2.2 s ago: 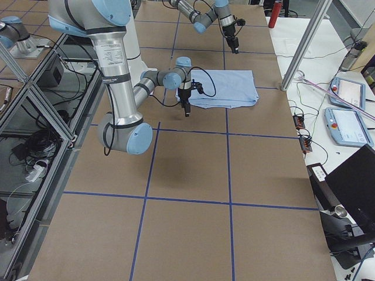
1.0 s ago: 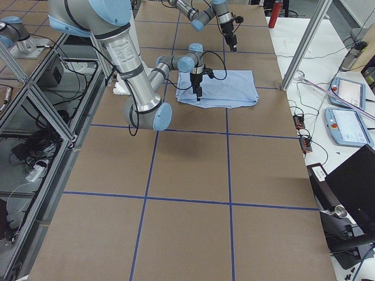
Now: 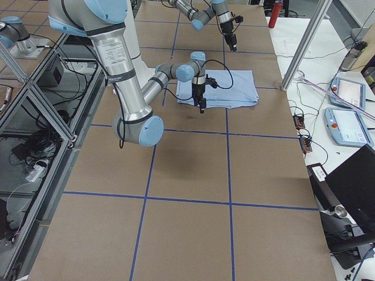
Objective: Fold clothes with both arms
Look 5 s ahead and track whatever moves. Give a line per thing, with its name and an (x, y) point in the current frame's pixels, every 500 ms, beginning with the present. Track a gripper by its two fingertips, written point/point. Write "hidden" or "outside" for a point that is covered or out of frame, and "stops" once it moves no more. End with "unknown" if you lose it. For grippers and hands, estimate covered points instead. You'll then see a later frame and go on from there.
robot's right gripper: (196, 107)/(202, 113) (203, 95)/(208, 101) (216, 98)/(222, 105) (223, 102)/(230, 108) (208, 87)/(208, 96) (193, 86)/(186, 94) (190, 88)/(182, 95) (189, 91)/(180, 98) (186, 93)/(178, 100) (185, 98)/(183, 100) (183, 100)/(183, 100)

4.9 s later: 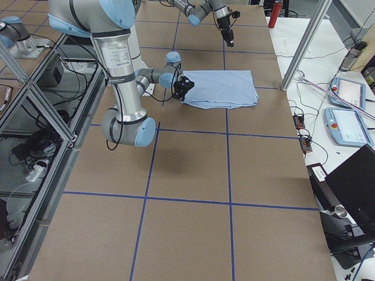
robot's left gripper: (229, 47)/(232, 48) (223, 49)/(226, 50) (196, 59)/(199, 60) (183, 65)/(186, 68) (177, 69)/(180, 71) (177, 71)/(178, 71) (176, 68)/(176, 68) (171, 59)/(171, 59) (187, 48)/(187, 48) (207, 49)/(207, 50) (221, 55)/(221, 56)
robot's right gripper: (183, 100)/(183, 101) (181, 96)/(180, 96) (179, 93)/(178, 94) (178, 93)/(178, 94) (178, 93)/(178, 94) (178, 92)/(178, 93) (178, 92)/(177, 93) (174, 86)/(173, 86) (191, 78)/(190, 79) (207, 82)/(207, 82) (223, 89)/(222, 89)

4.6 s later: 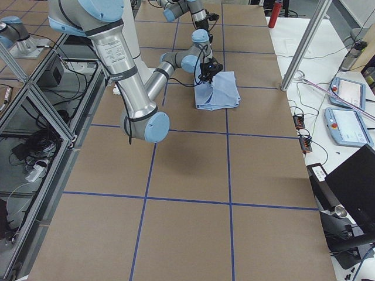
robot's left gripper: (209, 50)/(209, 50) (225, 57)/(225, 57) (239, 56)/(243, 58) (234, 49)/(237, 50) (232, 48)/(235, 49) (232, 48)/(235, 49) (231, 49)/(235, 50) (227, 59)/(230, 60) (223, 76)/(223, 76) (224, 85)/(224, 85) (221, 89)/(221, 89)
robot's right gripper: (210, 83)/(209, 83) (227, 90)/(227, 91) (249, 93)/(244, 99) (240, 84)/(234, 92) (225, 88)/(224, 89) (228, 94)/(228, 94) (250, 100)/(250, 100) (255, 99)/(255, 99) (253, 100)/(253, 100) stops

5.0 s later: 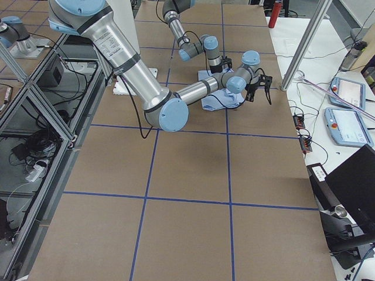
robot's left gripper: (221, 89)/(221, 89) (235, 85)/(235, 85) (253, 74)/(253, 74) (244, 66)/(244, 66) (233, 38)/(233, 38) (230, 12)/(229, 12) outside outside outside outside outside
robot's right gripper: (251, 101)/(251, 101) (247, 105)/(247, 105) (240, 107)/(240, 107) (243, 108)/(243, 108) (247, 129)/(247, 129) (245, 150)/(245, 150) (224, 152)/(224, 157) (215, 149)/(217, 166) (214, 153)/(216, 171) (215, 157)/(218, 175) (214, 152)/(217, 170)

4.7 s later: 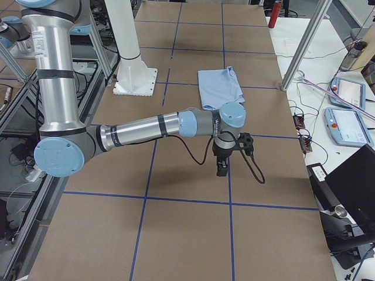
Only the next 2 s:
robot's right gripper: (216, 156)/(219, 174) (209, 146)/(213, 165) (207, 152)/(209, 170) stops

